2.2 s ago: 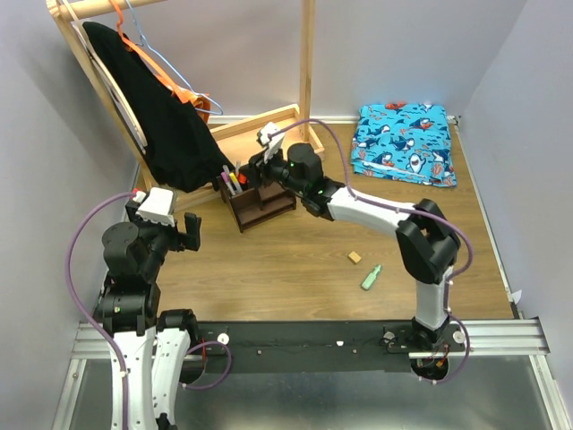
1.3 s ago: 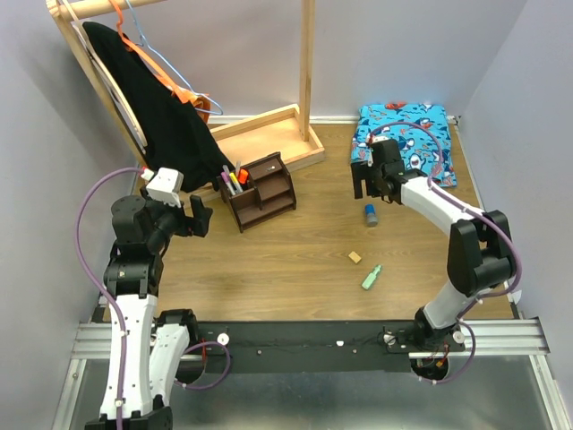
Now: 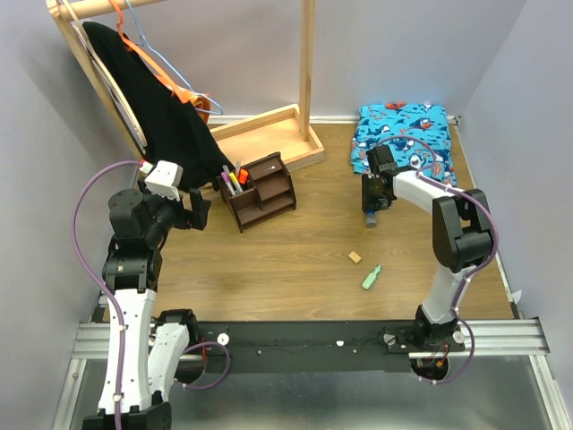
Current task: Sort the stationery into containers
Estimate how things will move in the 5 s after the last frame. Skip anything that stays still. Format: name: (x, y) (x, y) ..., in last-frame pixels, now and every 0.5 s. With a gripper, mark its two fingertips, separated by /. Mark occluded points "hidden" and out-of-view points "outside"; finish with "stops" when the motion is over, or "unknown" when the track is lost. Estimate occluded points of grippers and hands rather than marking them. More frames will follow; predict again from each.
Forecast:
blue and grey glue stick: (370, 216) (362, 212) (320, 177) (282, 170) (269, 177) (264, 183) (262, 185) (266, 188) (267, 188) (272, 182) (273, 181)
robot's left gripper: (178, 192)/(209, 200) (178, 196)/(210, 204) (176, 193)/(208, 202) (174, 194)/(205, 200) (174, 199)/(205, 206) (174, 203)/(206, 210) (176, 205)/(207, 212) (177, 205)/(208, 212) (178, 205)/(208, 212) (179, 205)/(209, 212) (176, 200)/(207, 206)
robot's right gripper: (366, 209)/(374, 209) (359, 208)/(366, 208) (316, 157)/(322, 156) (268, 164)/(274, 159) (265, 179)/(271, 174) (257, 180)/(263, 175) (254, 183)/(259, 177) (253, 187)/(262, 177) (252, 184)/(260, 174) (255, 171)/(263, 162) (253, 170)/(261, 161)

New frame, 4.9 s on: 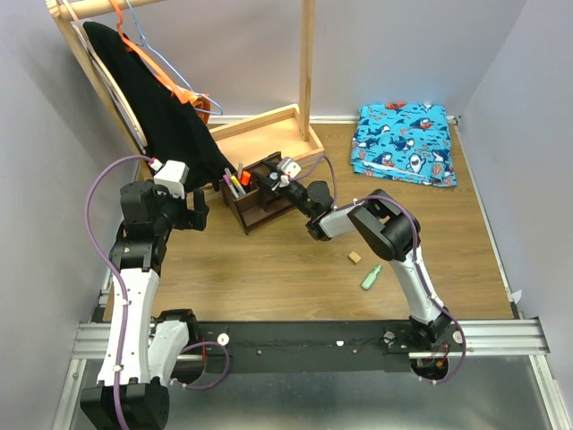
robot's right gripper: (253, 170)/(261, 161) (256, 168)/(266, 158) (270, 142)/(285, 125) (324, 225)/(336, 215) (339, 242)/(351, 232) (376, 270)/(372, 254) (381, 287)/(373, 274) (385, 282)/(377, 270) (382, 277)/(374, 266) (380, 276)/(374, 268) (381, 277)/(377, 272)

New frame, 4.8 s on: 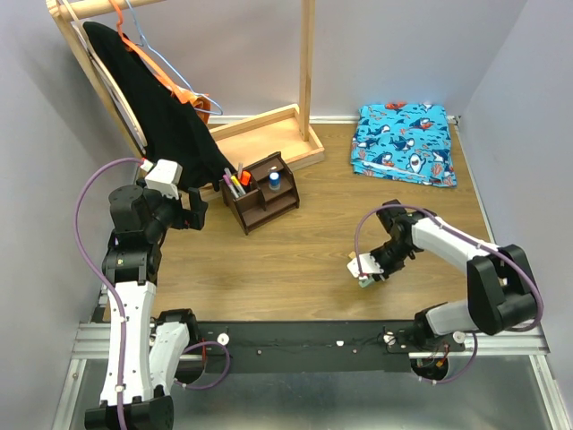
small light green bottle: (371, 279) (361, 258) (347, 236) (322, 208) (309, 204) (302, 204) (297, 202) (291, 199) hidden hidden hidden
robot's left gripper: (174, 195)/(206, 202) (173, 191)/(205, 198) (171, 186)/(204, 192) (168, 183)/(201, 189) (160, 187)/(195, 193) (158, 197)/(193, 201) (153, 200)/(189, 202) stops
robot's right gripper: (379, 276)/(375, 271) (377, 269)/(375, 263) (356, 239)/(356, 234) (323, 218)/(325, 214) (313, 213)/(317, 210) (308, 216)/(313, 214) (301, 214)/(305, 211) (295, 207)/(299, 204) (287, 204)/(292, 202) (284, 201)/(290, 197) (283, 202)/(292, 197)

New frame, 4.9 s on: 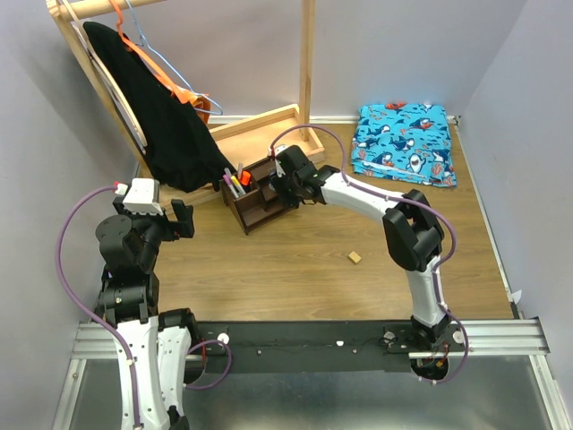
robot's right gripper: (281, 201)/(291, 196) (324, 225)/(336, 215) (359, 242)/(370, 230) (354, 259)/(363, 246) (352, 261)/(359, 253) (352, 262)/(357, 255) (353, 261)/(356, 257) (345, 244)/(348, 240) (306, 221)/(309, 219) (285, 220)/(288, 217) (274, 212)/(278, 209)

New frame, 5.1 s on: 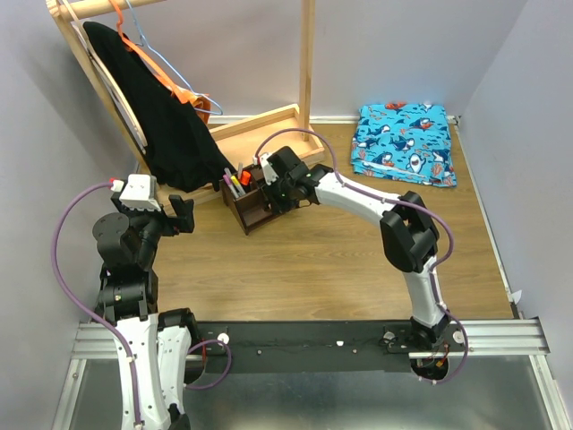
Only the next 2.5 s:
robot's right gripper: (273, 211)/(277, 208) (271, 208)/(275, 205) (267, 213)/(278, 203) (282, 220)/(296, 206) (323, 203)/(349, 189) (377, 200)/(408, 194)

